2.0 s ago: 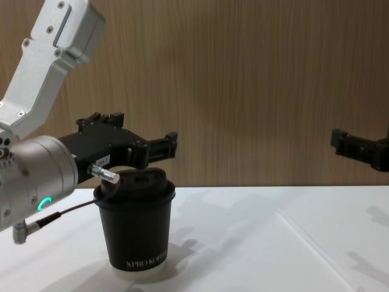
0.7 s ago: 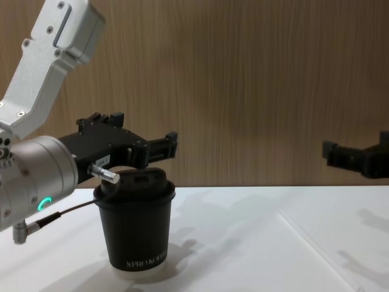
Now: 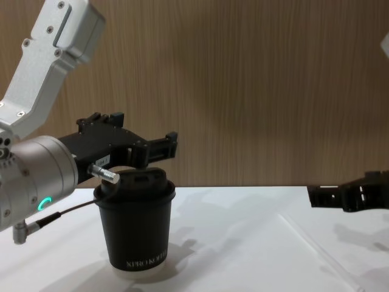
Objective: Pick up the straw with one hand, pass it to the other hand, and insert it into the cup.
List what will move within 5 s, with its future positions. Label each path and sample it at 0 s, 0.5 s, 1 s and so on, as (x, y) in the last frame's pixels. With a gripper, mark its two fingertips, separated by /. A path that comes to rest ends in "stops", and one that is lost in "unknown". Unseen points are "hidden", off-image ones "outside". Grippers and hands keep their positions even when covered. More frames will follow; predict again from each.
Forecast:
white straw: (319, 252) (319, 252) (319, 252) (319, 252) (319, 252) (319, 252) (319, 252) (310, 249) (314, 227) (308, 160) (286, 93)
right gripper: (312, 194)/(371, 179) (320, 214)/(379, 198) (319, 231)/(377, 213) (318, 247)/(375, 229) (319, 257)/(372, 241) (325, 260)/(359, 249) (332, 263)/(345, 259) (333, 262)/(339, 260) (335, 240)/(340, 238) (328, 176)/(333, 175) (307, 113)/(313, 112)

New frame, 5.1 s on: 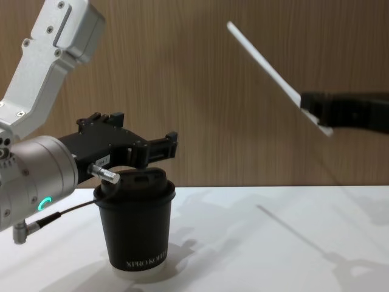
white straw: (280, 80) (258, 27) (231, 5) (208, 6) (201, 5) (197, 4) stops
left gripper: (119, 121)/(173, 143) (119, 121)/(173, 143) (119, 121)/(173, 143) (119, 121)/(173, 143) (113, 107)/(168, 128) (102, 65)/(158, 75) (104, 30)/(159, 32) (111, 4)/(165, 2) (118, 2)/(168, 1) (124, 0)/(171, 0) (142, 0)/(186, 0)
right gripper: (303, 101)/(308, 100) (278, 46)/(283, 44) (250, 26)/(255, 24) (229, 27)/(234, 26) (221, 28)/(227, 27) stops

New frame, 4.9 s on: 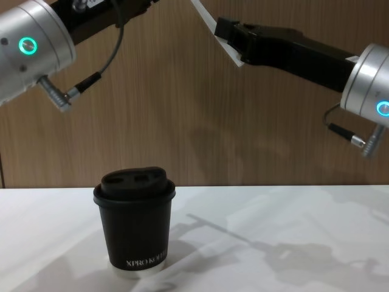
white straw: (196, 4) (196, 4) (196, 3) (196, 3) (191, 2) (189, 5) (187, 9) (171, 15) (140, 19) (101, 24) (97, 31)
left gripper: (140, 0)/(184, 0) (153, 0)/(196, 0) (163, 0)/(195, 0) (171, 0)/(185, 0) (171, 0)/(175, 0) (170, 0)/(174, 0) (168, 0)/(172, 0) (158, 0)/(163, 0) (136, 0)/(143, 0) (105, 3)/(114, 2) (100, 11)/(110, 10)
right gripper: (218, 28)/(224, 27) (218, 28)/(224, 27) (218, 28)/(224, 27) (218, 28)/(224, 27) (218, 26)/(223, 25) (208, 26)/(228, 26) (198, 26)/(236, 25) stops

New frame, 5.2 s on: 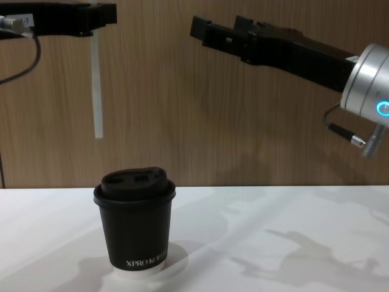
white straw: (95, 34) (98, 54) (102, 74) (105, 76) (109, 83) (113, 89) (113, 99) (113, 128) (115, 167) (114, 171) (114, 171)
left gripper: (98, 15)/(108, 13) (101, 34)/(111, 33) (103, 53)/(114, 52) (106, 57)/(117, 57) (111, 66)/(122, 66) (115, 73)/(125, 73) (115, 84)/(125, 84) (112, 97)/(131, 98) (104, 99)/(142, 103) (93, 77)/(142, 83) (83, 34)/(138, 41)

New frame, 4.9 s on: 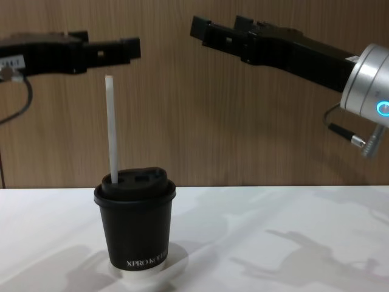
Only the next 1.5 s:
left gripper: (81, 41)/(134, 48) (93, 7)/(151, 14) (117, 23)/(176, 31) (131, 33)/(191, 41)
right gripper: (195, 27)/(239, 25) (215, 26)/(258, 23) (251, 35)/(292, 30) (272, 40)/(312, 35)

